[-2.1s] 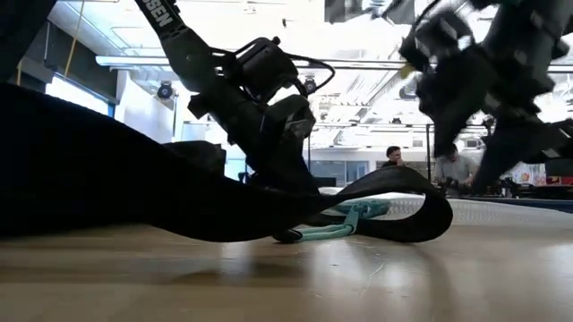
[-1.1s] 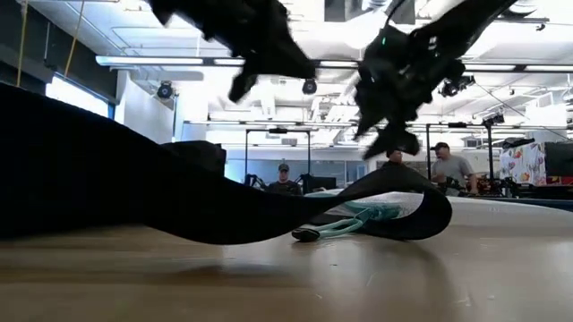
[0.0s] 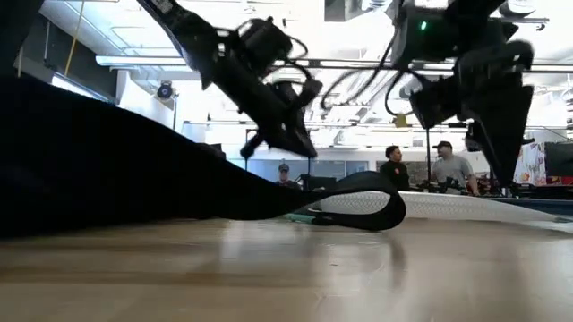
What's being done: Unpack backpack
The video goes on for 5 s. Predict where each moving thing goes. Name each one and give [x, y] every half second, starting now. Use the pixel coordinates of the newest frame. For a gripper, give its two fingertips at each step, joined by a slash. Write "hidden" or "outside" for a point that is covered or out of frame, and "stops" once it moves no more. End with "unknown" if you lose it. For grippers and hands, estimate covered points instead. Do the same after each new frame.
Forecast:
black backpack: [103, 167] [103, 167] [102, 166] [97, 157] [97, 157] [101, 153] [111, 147] [117, 146] [122, 155] [132, 179] [134, 183]
white mesh pouch with teal zipper: [412, 207] [412, 207] [414, 209] [419, 204] [419, 204] [424, 203] [436, 201] [446, 200] [460, 182] [487, 139] [496, 119]
robot's left gripper: [317, 155]/[317, 155] [345, 164]/[345, 164] [326, 196]/[326, 196] [319, 155]/[319, 155] [221, 137]/[223, 135] [264, 175]/[278, 152] [299, 213]/[320, 186] [298, 216]/[315, 196] [314, 198]/[316, 195] [368, 82]/[368, 82] [378, 42]/[378, 42]
robot's right gripper: [504, 170]/[504, 183] [423, 178]/[431, 182] [480, 221]/[480, 221] [544, 158]/[544, 158] [465, 122]/[465, 122] [455, 115]/[455, 115] [450, 114]/[450, 115] [442, 115]/[442, 115] [436, 114]/[436, 114] [400, 64]/[400, 67] [396, 36]/[379, 61]

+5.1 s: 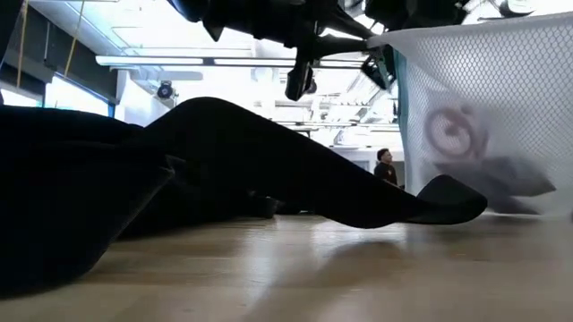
white mesh pouch with teal zipper: [497, 116] [475, 140] [418, 118] [397, 104] [404, 112] [411, 120] [410, 122] [406, 120] [400, 122] [393, 126] [386, 130]
clear plastic bag with coiled cable: [455, 132] hidden hidden [400, 154] [394, 156] [388, 158] [382, 159] [377, 159] [373, 159] [365, 158] [358, 158]
black pen: [506, 205] hidden hidden hidden hidden [481, 134] [477, 138] [472, 140] [467, 146] [458, 156] [449, 166]
robot's left gripper: [379, 40]/[379, 40] [352, 63]/[352, 63] [315, 9]/[315, 8] [295, 23]/[298, 8] [311, 47]/[317, 25] [308, 65]/[318, 48] [312, 55]/[319, 41] [315, 43]/[318, 34] [317, 41]/[318, 35] [320, 31]/[320, 31] [330, 15]/[330, 15]
robot's right gripper: [400, 39]/[380, 64] [429, 81]/[427, 82] [391, 51]/[391, 51] [400, 36]/[400, 36] [382, 36]/[382, 36] [375, 48]/[375, 48] [373, 52]/[373, 52] [372, 52]/[372, 52] [373, 52]/[373, 52] [368, 26]/[367, 31] [352, 6]/[345, 21]

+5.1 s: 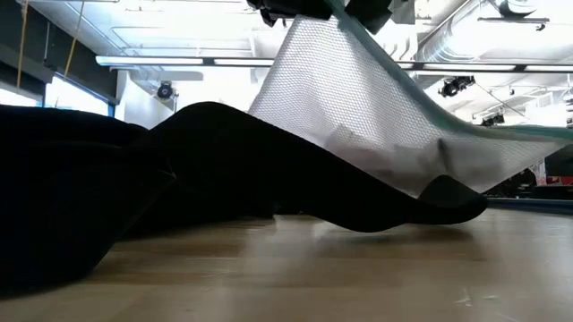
white mesh pouch with teal zipper: [385, 131] [390, 131] [395, 132] [397, 131] [393, 138] [374, 140] [351, 138] [350, 164] [360, 185] [364, 188] [365, 183]
clear plastic bag with coiled cable: [356, 157] [363, 160] [370, 162] [373, 164] [373, 165] hidden [351, 165] hidden hidden hidden hidden
black pen: [448, 168] [461, 171] [475, 175] [481, 175] [484, 174] hidden [423, 169] [415, 182] hidden hidden hidden
robot's left gripper: [330, 15]/[330, 15] [320, 32]/[320, 32] [323, 25]/[323, 24] [336, 20]/[336, 9] [334, 25]/[334, 25] [308, 43]/[308, 43] [270, 40]/[270, 40] [237, 98]/[236, 97] [197, 111]/[182, 99] [205, 107]/[196, 92] [257, 66]/[253, 49]
robot's right gripper: [348, 14]/[342, 28] [349, 26]/[349, 27] [362, 27]/[362, 27] [361, 30]/[361, 30] [371, 37]/[370, 40] [424, 70]/[424, 70] [553, 170]/[553, 170] [570, 184]/[570, 184] [516, 155]/[500, 161] [485, 210]/[467, 202] [445, 150]/[445, 150]

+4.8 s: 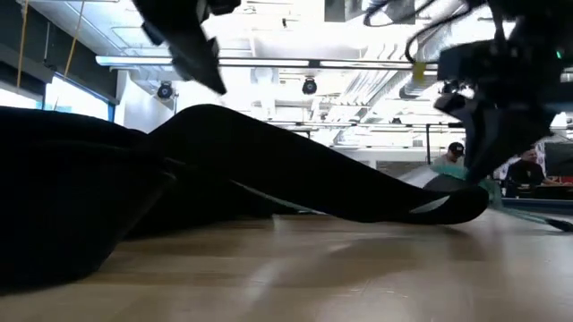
white mesh pouch with teal zipper: [367, 191] [361, 172] [353, 164] [346, 163] [345, 162] [346, 160] [348, 159] [350, 159] [351, 153] [349, 137] [348, 146]
robot's left gripper: [225, 91]/[218, 76] [280, 53]/[278, 36] [313, 80]/[319, 71] [360, 73]/[372, 57] [350, 99]/[358, 91] [354, 100]/[355, 98] [366, 76]/[370, 70] [351, 100]/[359, 92] [356, 129]/[357, 128] [373, 89]/[373, 89] [374, 89]/[374, 89]
robot's right gripper: [467, 181]/[466, 181] [414, 116]/[414, 116] [387, 105]/[387, 105] [381, 102]/[381, 102] [375, 97]/[375, 97] [377, 90]/[377, 90] [381, 90]/[381, 90] [386, 92]/[386, 92] [390, 90]/[390, 90] [451, 110]/[452, 111] outside

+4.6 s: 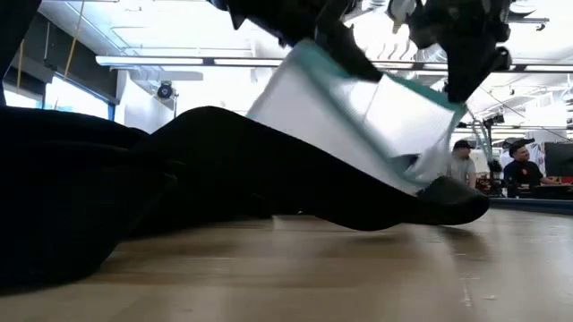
white mesh pouch with teal zipper: [349, 134] [348, 149] [360, 156] [370, 153] [377, 156] [379, 154] [375, 154] [363, 160] [366, 165] stops
clear plastic bag with coiled cable: hidden hidden hidden hidden hidden hidden hidden [426, 154] [482, 145] hidden hidden
black pen: [398, 165] [396, 176] [392, 176] hidden hidden hidden hidden hidden hidden hidden hidden
robot's left gripper: [379, 76]/[379, 76] [372, 93]/[372, 93] [375, 95]/[375, 95] [383, 86]/[383, 86] [385, 83]/[385, 83] [383, 87]/[383, 87] [381, 90]/[381, 90] [358, 115]/[358, 115] [353, 121]/[353, 121] [358, 117]/[358, 117] [358, 117]/[358, 117]
robot's right gripper: [457, 104]/[460, 106] outside/[398, 0] [412, 123]/[427, 127] [425, 112]/[436, 127] [427, 165]/[446, 175] [423, 190]/[443, 196] [387, 196]/[403, 201] [385, 171]/[385, 171] [484, 141]/[484, 141] [432, 174]/[433, 175] [415, 151]/[426, 167]

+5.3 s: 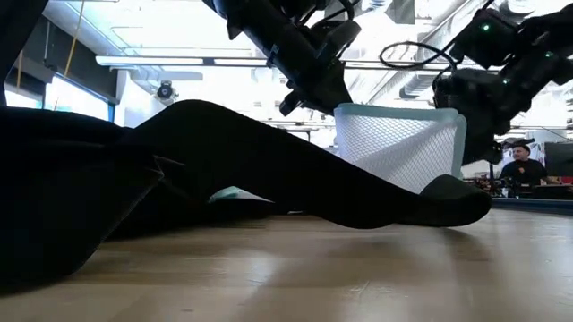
robot's left gripper: [355, 119]/[355, 119] [355, 119]/[355, 119] [355, 119]/[355, 119] [355, 120]/[355, 120] [354, 120]/[354, 120] [344, 128]/[344, 128] stops
robot's right gripper: [434, 158]/[439, 172] [435, 203]/[439, 208] [432, 216]/[435, 217] [435, 215]/[436, 215] [449, 208]/[449, 208] [508, 166]/[508, 166] [470, 180]/[472, 184] [446, 217]/[451, 219] [477, 187]/[477, 187] [394, 158]/[394, 159] [358, 193]/[359, 194]

